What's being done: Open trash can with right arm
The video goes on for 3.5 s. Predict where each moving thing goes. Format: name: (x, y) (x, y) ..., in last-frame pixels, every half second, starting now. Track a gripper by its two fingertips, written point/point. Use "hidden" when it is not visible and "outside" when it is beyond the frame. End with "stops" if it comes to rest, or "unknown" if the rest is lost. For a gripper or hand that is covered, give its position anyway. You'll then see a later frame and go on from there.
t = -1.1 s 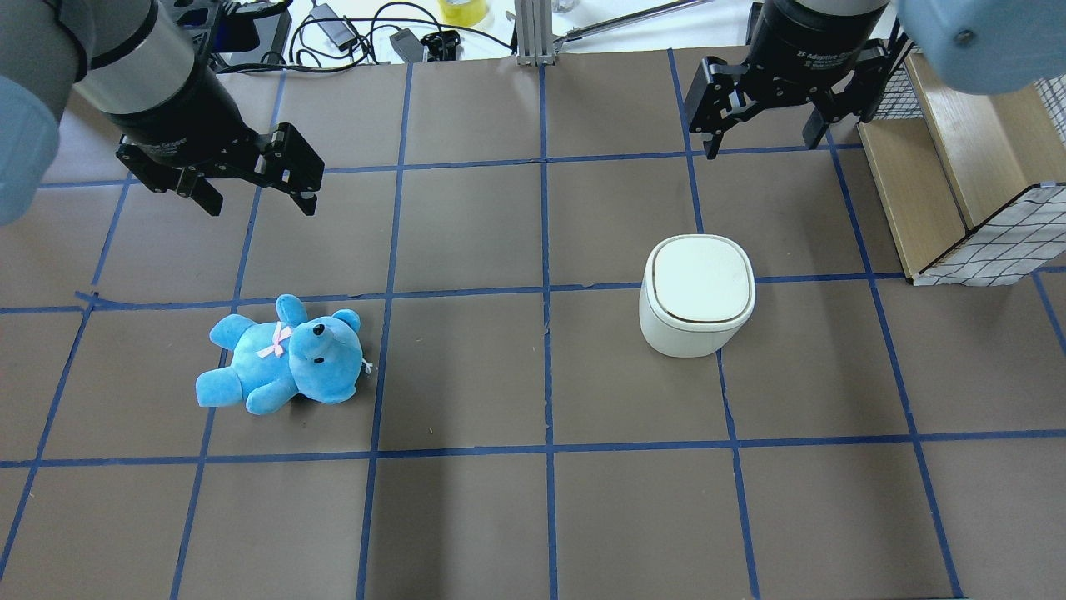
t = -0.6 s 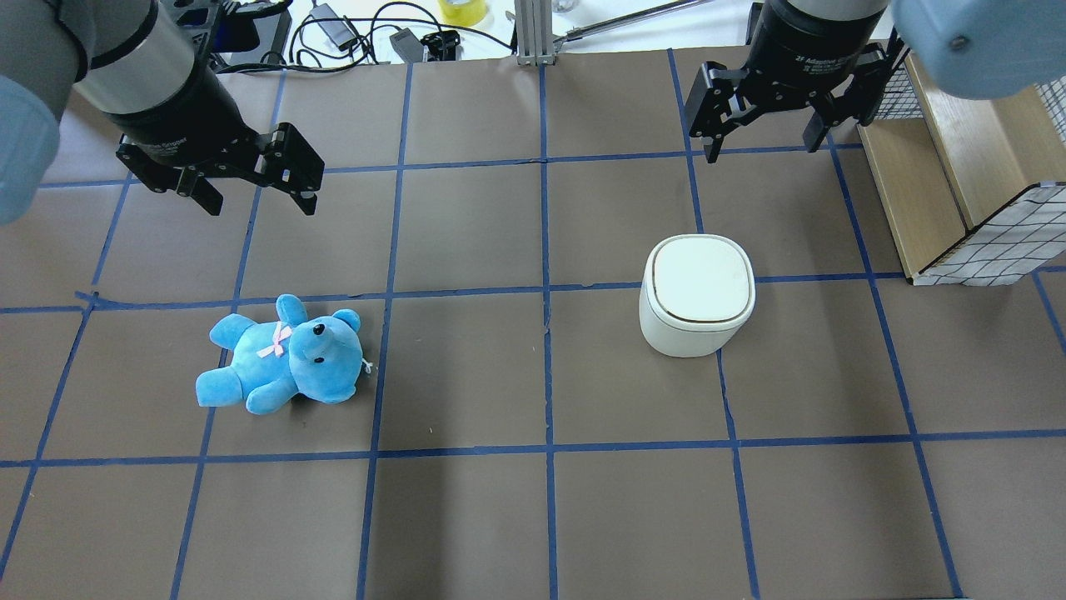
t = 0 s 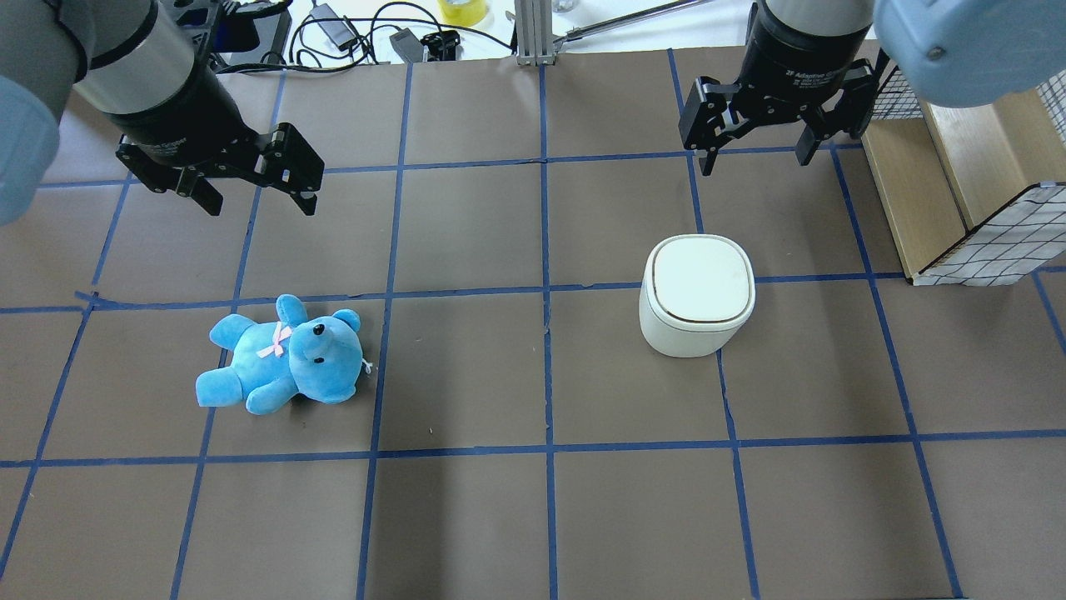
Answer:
white trash can lid: (700, 278) (700, 278) (700, 280) (701, 281) (701, 277) (693, 266) stops
robot's right gripper: (709, 167)/(798, 158) (701, 213)/(778, 206) (723, 276)/(735, 275) (729, 303)/(729, 303) (729, 293)/(730, 293) (714, 193)/(764, 188) (720, 105)/(811, 95) (717, 97)/(808, 87)

